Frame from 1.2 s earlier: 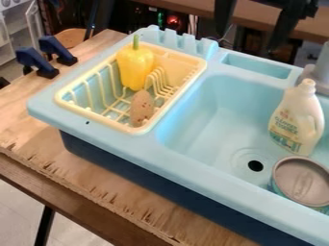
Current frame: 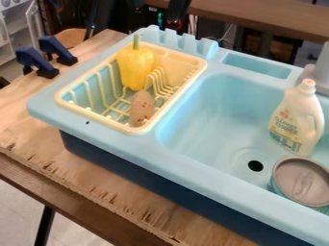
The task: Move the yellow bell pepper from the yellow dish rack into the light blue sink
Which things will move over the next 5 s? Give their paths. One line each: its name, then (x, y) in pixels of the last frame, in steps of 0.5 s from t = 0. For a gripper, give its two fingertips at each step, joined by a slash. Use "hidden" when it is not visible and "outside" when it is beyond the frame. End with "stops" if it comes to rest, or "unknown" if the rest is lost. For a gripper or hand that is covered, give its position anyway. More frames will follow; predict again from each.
yellow bell pepper: (135, 65) (135, 65) (135, 65) (135, 65) (135, 65) (135, 65) (132, 62) (138, 61) (179, 77) (220, 93) (236, 108)
black robot gripper: (137, 9)/(174, 21) (117, 22)/(150, 33) (111, 29)/(144, 40) (114, 34)/(145, 43) (117, 38)/(146, 45) (121, 42)/(145, 46) (125, 41)/(139, 43) (135, 42)/(142, 43) (176, 57)/(184, 58) (217, 72)/(226, 73) (236, 87)/(245, 89)

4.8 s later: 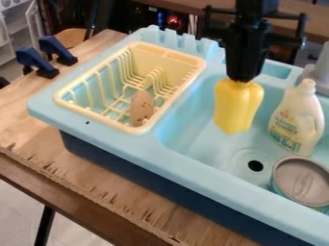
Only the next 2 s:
yellow bell pepper: (238, 104) (235, 112) (228, 112) (214, 117) (218, 117)
black robot gripper: (236, 81)/(245, 82) (236, 93)/(245, 96) (228, 94)/(237, 96) (212, 95)/(225, 98) (213, 73)/(247, 83)

